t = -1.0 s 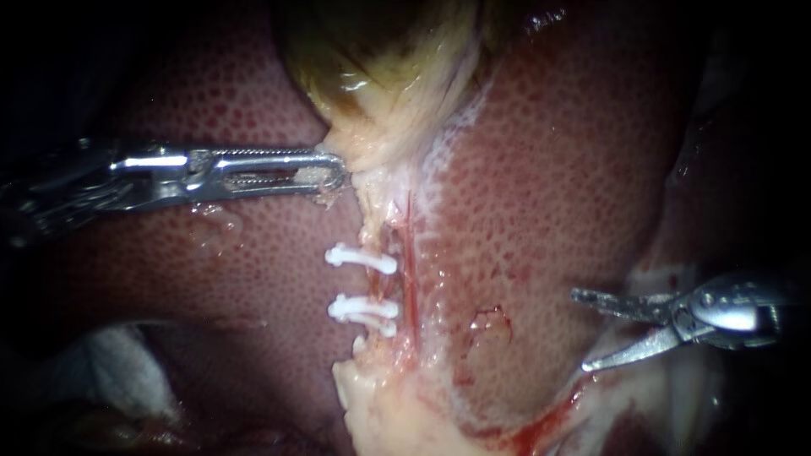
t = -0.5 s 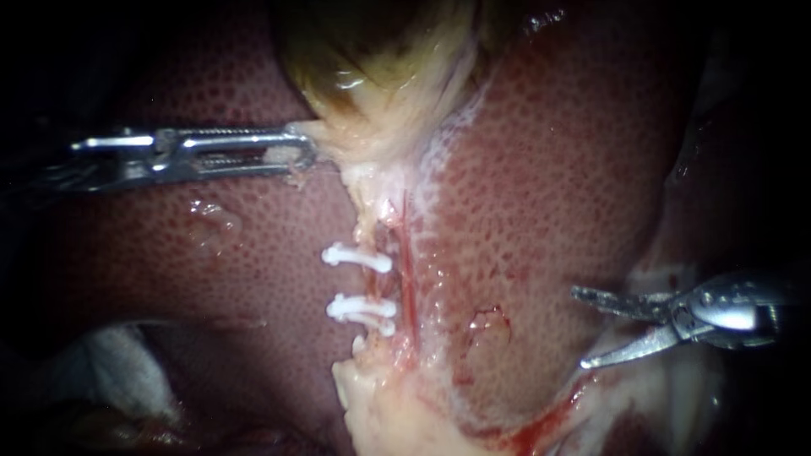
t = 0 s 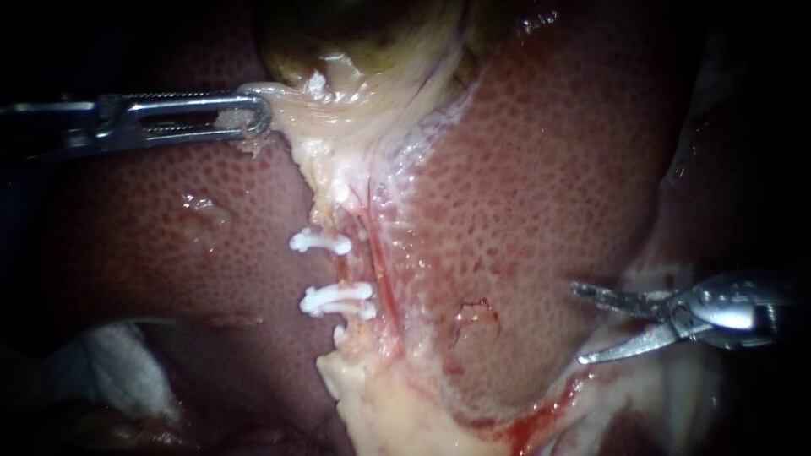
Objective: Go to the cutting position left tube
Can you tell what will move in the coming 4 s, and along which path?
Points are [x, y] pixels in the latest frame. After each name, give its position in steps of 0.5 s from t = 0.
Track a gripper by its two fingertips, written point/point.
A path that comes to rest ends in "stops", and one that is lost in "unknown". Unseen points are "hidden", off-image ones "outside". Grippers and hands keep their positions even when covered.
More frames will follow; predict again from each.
left gripper: [269, 106]/[270, 119] [269, 108]/[270, 120] [276, 111]/[278, 124] [279, 115]/[280, 128] [280, 117]/[281, 129] [283, 118]/[284, 130] stops
right gripper: [570, 288]/[580, 360] [532, 258]/[531, 328] [412, 281]/[404, 338] [356, 256]/[342, 301] [351, 270]/[326, 309] [336, 277]/[317, 313] [322, 276]/[302, 310] [308, 273]/[291, 306] [299, 271]/[284, 304]

